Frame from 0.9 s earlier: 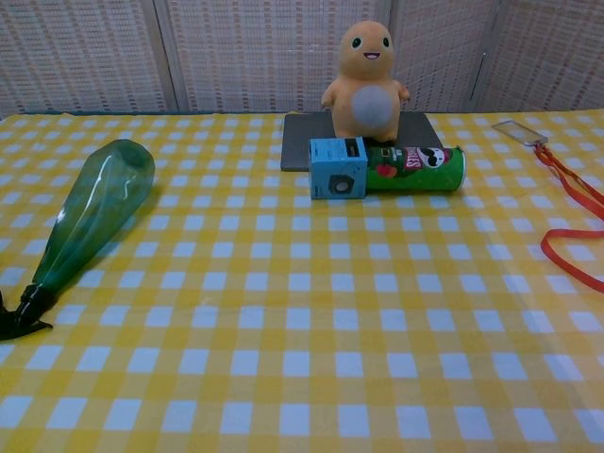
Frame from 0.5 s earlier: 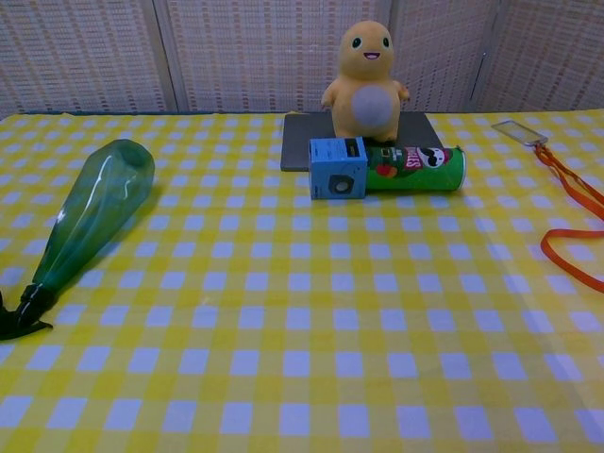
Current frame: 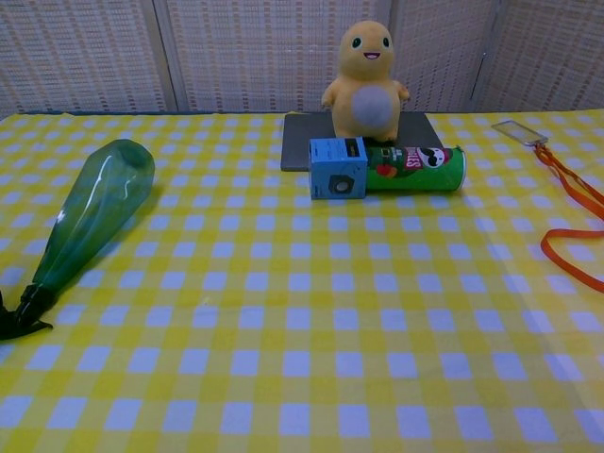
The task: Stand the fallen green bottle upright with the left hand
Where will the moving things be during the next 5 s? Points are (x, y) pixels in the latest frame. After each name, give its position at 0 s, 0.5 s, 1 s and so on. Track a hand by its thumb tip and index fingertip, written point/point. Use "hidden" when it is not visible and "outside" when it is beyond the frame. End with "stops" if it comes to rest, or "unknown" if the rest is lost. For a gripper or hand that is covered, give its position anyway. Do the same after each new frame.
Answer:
green spray bottle: (83, 228) (83, 228) (83, 228) (83, 228) (85, 228) (113, 235) (142, 221) (153, 206) stops
left robot hand: outside (12, 255)/(28, 131) (10, 255)/(27, 144) (9, 260)/(27, 159) (39, 277)/(69, 177) (97, 279)/(120, 177) (154, 258)/(165, 160) (164, 225)/(206, 132) (155, 233)/(188, 142) (159, 265)/(197, 206) (168, 252)/(198, 206)

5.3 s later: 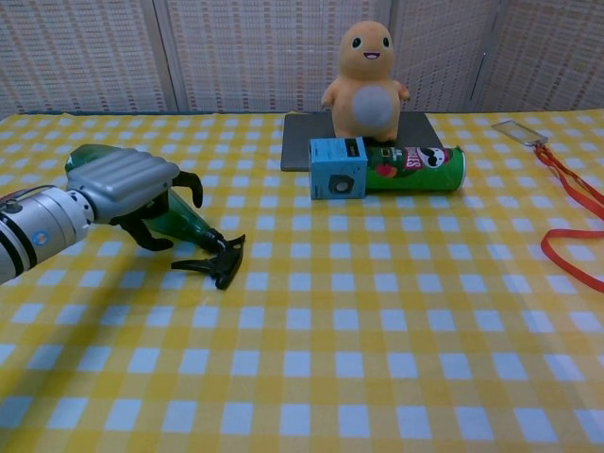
green spray bottle: (153, 206) (151, 202) (151, 178) (113, 114) (68, 115) (55, 147) (58, 159) (61, 161) (58, 167) (55, 175) (55, 175)
left robot hand: (173, 244)/(198, 207) (182, 243)/(199, 215) (186, 205)/(197, 176) (123, 117)/(129, 81) (51, 84)/(56, 44) (26, 98)/(34, 56) (28, 106)/(36, 65) (30, 109)/(50, 88) (19, 123)/(49, 90) (6, 140)/(44, 87) outside

